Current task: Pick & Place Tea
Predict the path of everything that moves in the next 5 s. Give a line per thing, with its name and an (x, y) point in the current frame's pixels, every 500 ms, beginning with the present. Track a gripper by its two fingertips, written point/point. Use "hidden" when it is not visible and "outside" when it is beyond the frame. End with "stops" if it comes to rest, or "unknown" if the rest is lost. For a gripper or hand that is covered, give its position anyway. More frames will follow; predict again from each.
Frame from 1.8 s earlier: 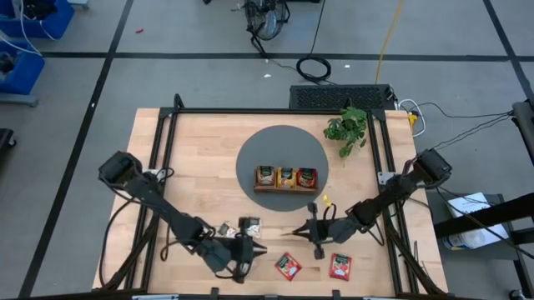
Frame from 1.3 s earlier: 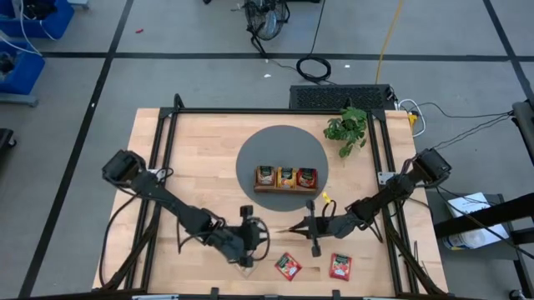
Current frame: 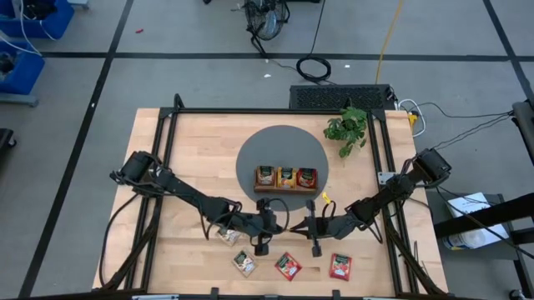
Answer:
yellow tea packet: (284, 231) hidden hidden hidden (285, 176) (287, 177) (288, 175) stops
robot's left gripper: (283, 229)/(283, 230) (278, 224)/(278, 224) (276, 185)/(276, 185) (278, 177)/(278, 177) (286, 177)/(286, 177) (285, 179)/(285, 179) (283, 174)/(283, 174) (284, 168)/(284, 168) (284, 171)/(284, 171) (285, 168)/(285, 171) (277, 155)/(279, 165)
robot's right gripper: (288, 231)/(288, 231) (291, 231)/(291, 229) (295, 235)/(295, 234) (295, 241)/(295, 241) stops

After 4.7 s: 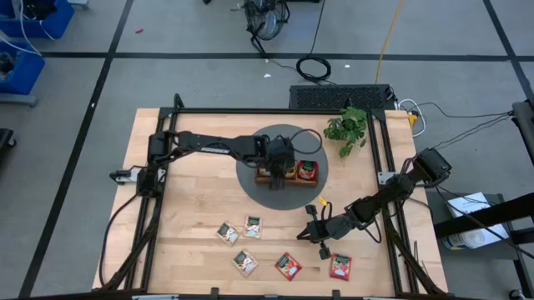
robot's left gripper: (284, 167)/(285, 173) (258, 171)/(260, 181) (243, 226)/(243, 232) (239, 216)/(240, 225) (242, 214)/(243, 223) (243, 215)/(244, 224) (245, 213)/(246, 222) (241, 209)/(244, 220) (245, 215)/(247, 227) (246, 221)/(246, 227) (247, 224)/(247, 224)
robot's right gripper: (295, 239)/(295, 239) (296, 239)/(296, 239) (292, 243)/(292, 243) (258, 241)/(258, 241) (255, 241)/(255, 241) (253, 237)/(253, 237) (255, 237)/(255, 236) (263, 235)/(263, 235) (264, 232)/(264, 232) (264, 233)/(264, 233) (261, 236)/(261, 235)

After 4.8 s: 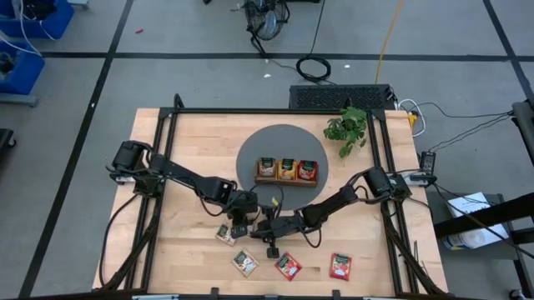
beige tea packet: (248, 227) hidden hidden (279, 232) (283, 229) (285, 229) (283, 232) (283, 233) (283, 231) (280, 221) (272, 192)
robot's left gripper: (246, 223)/(246, 224) (252, 225)/(252, 225) (271, 230)/(271, 231) (280, 228)/(280, 229) (285, 226)/(285, 226) (283, 226)/(283, 228) (279, 224)/(279, 238) (283, 224)/(283, 235) (283, 231)/(283, 231) (276, 220)/(276, 220) (271, 189)/(271, 189)
robot's right gripper: (263, 233)/(263, 233) (265, 244)/(264, 238) (297, 240)/(297, 229) (292, 230)/(291, 219) (285, 232)/(283, 223) (284, 229)/(284, 229) (285, 232)/(285, 232) (285, 232)/(285, 232) (285, 230)/(285, 230) (286, 230)/(285, 224) (288, 224)/(289, 215)

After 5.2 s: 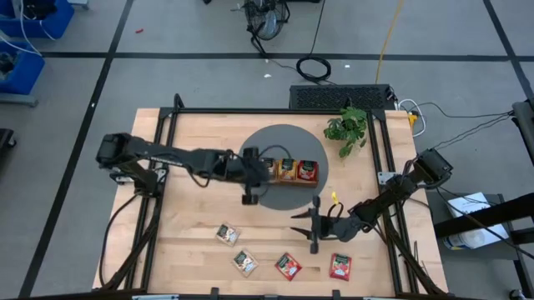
red tea packet: (288, 266) (288, 266) (288, 266) (288, 266) (288, 266) (288, 266) (288, 266) (288, 266) (287, 263) (282, 252) (282, 242)
robot's left gripper: (268, 178)/(268, 179) (264, 163)/(264, 163) (265, 171)/(265, 171) (264, 169)/(264, 170) (263, 163)/(263, 169) (264, 203)/(263, 209) (267, 258)/(267, 258) (277, 260)/(277, 260) (275, 260)/(275, 260) (278, 253)/(278, 254) (275, 233)/(276, 238)
robot's right gripper: (289, 226)/(290, 218) (290, 216)/(290, 216) (290, 216)/(290, 216) (290, 217)/(290, 216) (290, 217)/(290, 216) (294, 225)/(294, 225) (297, 259)/(297, 259) (295, 276)/(295, 276) (290, 275)/(290, 275) (287, 252)/(287, 252) (291, 238)/(291, 238)

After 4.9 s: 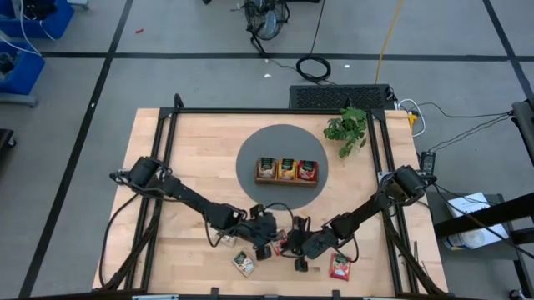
red tea packet: (280, 242) (290, 241) (291, 242) (292, 241) (291, 240) (288, 239) (285, 241) (285, 238) stops
robot's left gripper: (277, 233)/(278, 236) (273, 227)/(275, 235) (273, 228)/(276, 237) (277, 228)/(279, 237) (278, 225)/(280, 235) (279, 221)/(281, 230) (279, 228)/(280, 237) (280, 237)/(279, 242) stops
robot's right gripper: (290, 240)/(290, 240) (291, 246)/(291, 246) (288, 249)/(288, 249) (293, 252)/(293, 252) (293, 251)/(293, 251) (294, 247)/(294, 247) (294, 246)/(294, 246) (295, 245)/(295, 245) (292, 256)/(291, 255) (291, 244)/(291, 232) (284, 236)/(283, 224)

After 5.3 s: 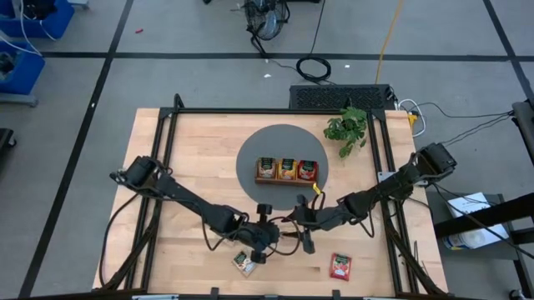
red tea packet: (288, 235) (289, 232) (291, 225) (302, 202) (311, 182) (310, 177) (308, 173) stops
robot's left gripper: (279, 234)/(279, 234) (281, 234)/(281, 234) (279, 225)/(278, 233) (266, 241)/(264, 252) (260, 238)/(260, 240) (260, 235)/(260, 237) (260, 236)/(260, 238) (260, 238)/(259, 240) (260, 239)/(259, 241) (235, 250)/(235, 251) (214, 238)/(215, 238)
robot's right gripper: (281, 235)/(280, 223) (282, 230)/(282, 228) (284, 233)/(284, 233) (308, 197)/(308, 197) (316, 174)/(316, 174) (308, 167)/(308, 167) (307, 166)/(307, 166) (307, 173)/(307, 172) (308, 172)/(312, 166) (286, 228)/(285, 225) (283, 228)/(283, 228)

